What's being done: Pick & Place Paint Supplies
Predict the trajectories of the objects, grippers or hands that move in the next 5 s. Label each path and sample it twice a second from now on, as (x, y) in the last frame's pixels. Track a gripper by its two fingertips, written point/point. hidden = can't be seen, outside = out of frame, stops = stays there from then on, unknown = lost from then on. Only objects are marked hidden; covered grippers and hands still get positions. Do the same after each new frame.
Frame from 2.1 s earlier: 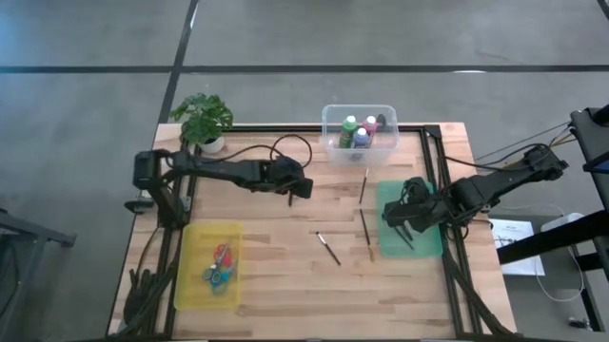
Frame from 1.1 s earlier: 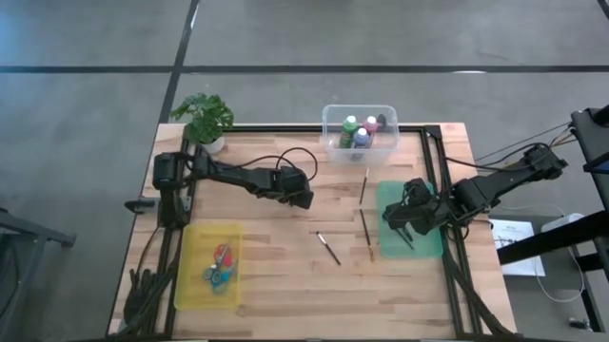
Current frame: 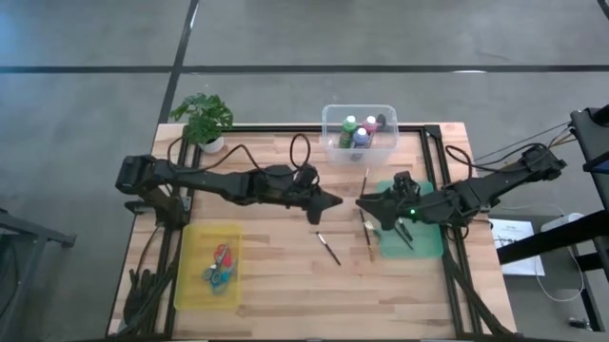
large black fan brush: (362, 219) (354, 226) (346, 233) (344, 235) (344, 235) (344, 235) (344, 231) (347, 224) (362, 195) (370, 165) (373, 171)
robot's left gripper: (343, 201)/(343, 201) (332, 212)/(333, 213) (333, 221)/(331, 234) (332, 225)/(330, 238) (345, 228)/(343, 240) (337, 230)/(336, 238) (334, 232)/(334, 234) (335, 228)/(335, 230) (351, 198)/(352, 200) (361, 168)/(362, 170) (365, 183)/(365, 185)
robot's right gripper: (356, 201)/(360, 197) (355, 208)/(359, 203) (356, 209)/(359, 204) (356, 210)/(360, 205) (356, 211)/(360, 206) (357, 212)/(360, 207) (357, 212)/(360, 207) (357, 214)/(360, 208) (360, 208)/(362, 198) (362, 196)/(366, 186) (364, 185)/(370, 175)

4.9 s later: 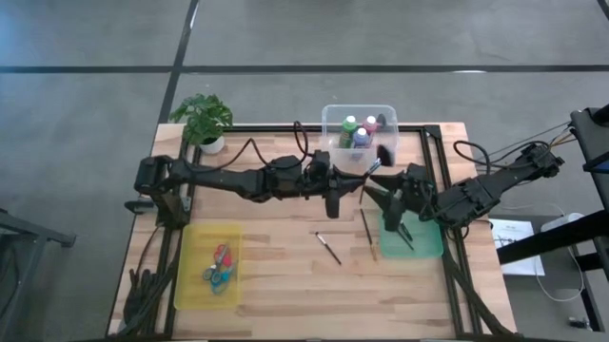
large black fan brush: (372, 169) (377, 177) (378, 178) (386, 193) (392, 206) (396, 213) (399, 221) (401, 226) stops
robot's left gripper: (364, 181)/(365, 183) (366, 193)/(366, 195) (366, 194)/(366, 197) (338, 186)/(346, 199) (328, 184)/(338, 200) (328, 184)/(339, 199) (323, 193)/(326, 213) (316, 211)/(315, 223) (317, 230)/(314, 239) (319, 235)/(316, 244) (318, 246)/(317, 246)
robot's right gripper: (364, 186)/(370, 176) (365, 182)/(372, 172) (367, 179)/(368, 178) (366, 180)/(367, 178) (395, 215)/(397, 214) (402, 228)/(406, 226) (393, 224)/(404, 220) (380, 217)/(390, 211) (376, 214)/(386, 208) stops

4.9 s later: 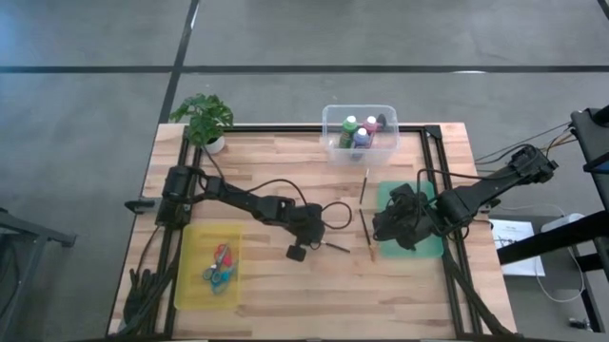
small black brush with silver ferrule: (331, 245) (321, 227) (311, 210) (309, 206) (309, 206) (309, 206) (309, 206) (309, 206) (309, 206) (309, 206) (316, 213)
robot's left gripper: (318, 244)/(317, 246) (320, 243)/(320, 243) (326, 228)/(326, 228) (307, 215)/(310, 223) (305, 220)/(308, 228) (311, 203)/(316, 211) (308, 173)/(316, 177) (311, 185)/(319, 188) (310, 190)/(316, 192) (312, 193)/(316, 194) (325, 199)/(325, 199)
robot's right gripper: (375, 215)/(385, 209) (359, 223)/(366, 213) stops

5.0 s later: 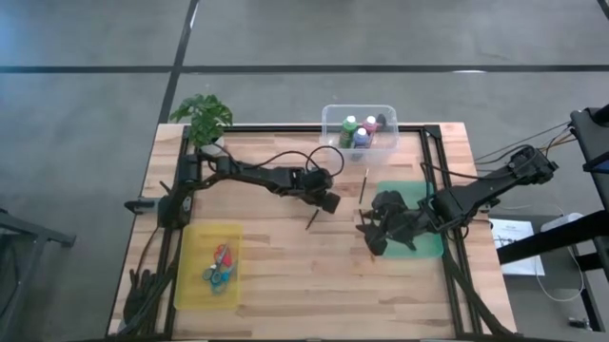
small black brush with silver ferrule: (316, 213) (350, 201) (356, 199) (361, 195) (370, 200) (388, 217) (390, 232) stops
robot's left gripper: (325, 199)/(325, 199) (358, 184)/(358, 184) (365, 175)/(365, 175) (366, 175)/(366, 175) (354, 188)/(357, 191) (333, 192)/(340, 202) (333, 191)/(341, 201) (335, 200)/(336, 212) (317, 202)/(319, 212) (294, 198)/(296, 208) (269, 192)/(273, 201)
robot's right gripper: (357, 227)/(363, 217) (356, 218)/(364, 210) (359, 196)/(365, 189) (354, 195)/(356, 193) (361, 191)/(361, 191) (394, 216)/(395, 216) (404, 228)/(409, 226) (393, 237)/(402, 233) (367, 273)/(378, 271) (357, 267)/(371, 266) (356, 262)/(369, 261)

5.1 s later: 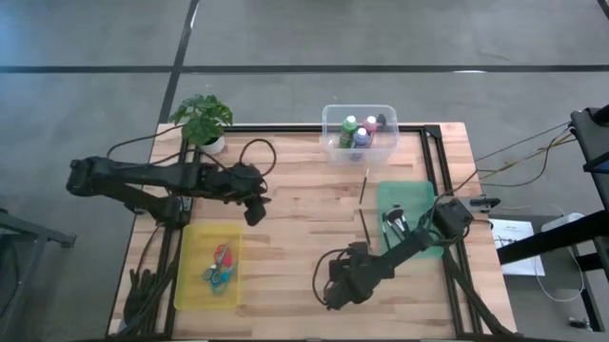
robot's left gripper: (267, 191)/(271, 200) (265, 192)/(270, 200) (266, 199)/(271, 205) (268, 216)/(273, 223) (271, 221)/(274, 229) (270, 228)/(271, 236) (263, 221)/(263, 228) (262, 214)/(263, 221) (302, 217)/(302, 229) (347, 218)/(342, 228) (367, 226)/(362, 235)
robot's right gripper: (355, 262)/(368, 262) (355, 270)/(369, 269) (370, 286)/(382, 280) (376, 290)/(387, 283) (359, 281)/(372, 276) (356, 276)/(368, 271) (354, 275)/(355, 274) (335, 280)/(335, 280) (365, 259)/(365, 258) (391, 250)/(391, 249) (394, 245)/(394, 244)

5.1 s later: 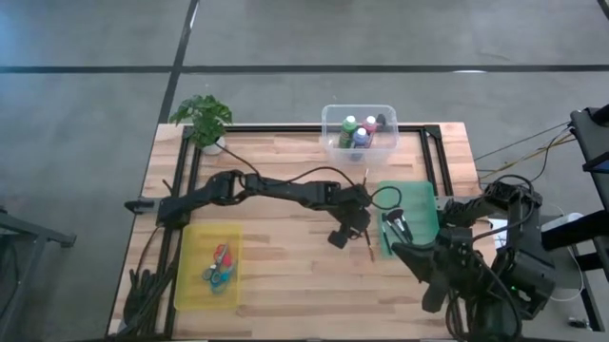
orange-tipped paintbrush: (367, 236) (367, 236) (367, 236) (365, 237) (359, 240) (354, 244) (348, 246) (343, 244) stops
robot's left gripper: (367, 228)/(361, 237) (371, 226)/(365, 234) (371, 230)/(366, 238) (371, 230)/(365, 238) (354, 243)/(348, 250) (354, 244)/(354, 245) (340, 259)/(340, 259) (353, 249)/(352, 251) (319, 255)/(316, 261) (284, 233)/(282, 241) (282, 216)/(281, 224)
robot's right gripper: (394, 244)/(394, 244) (395, 241)/(395, 240) (394, 243)/(394, 242) (392, 247)/(393, 247) (389, 259)/(389, 258) (382, 273)/(382, 272) (383, 274)/(383, 273) (380, 271)/(381, 270) (337, 292)/(337, 291) (358, 296)/(361, 291) (358, 270)/(370, 264)

